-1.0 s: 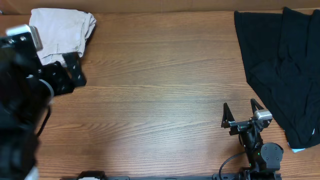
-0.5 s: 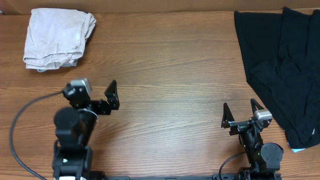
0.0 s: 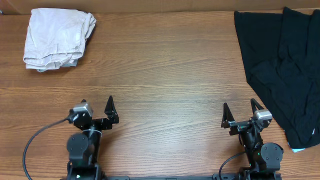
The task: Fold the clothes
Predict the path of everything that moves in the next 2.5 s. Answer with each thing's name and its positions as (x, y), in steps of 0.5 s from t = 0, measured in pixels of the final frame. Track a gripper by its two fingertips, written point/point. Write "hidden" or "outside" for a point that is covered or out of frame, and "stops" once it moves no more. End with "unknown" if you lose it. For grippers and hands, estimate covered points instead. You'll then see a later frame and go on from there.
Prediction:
robot's left gripper: (86, 100)/(110, 97) (81, 107)/(106, 102) (79, 109)/(104, 104) stops

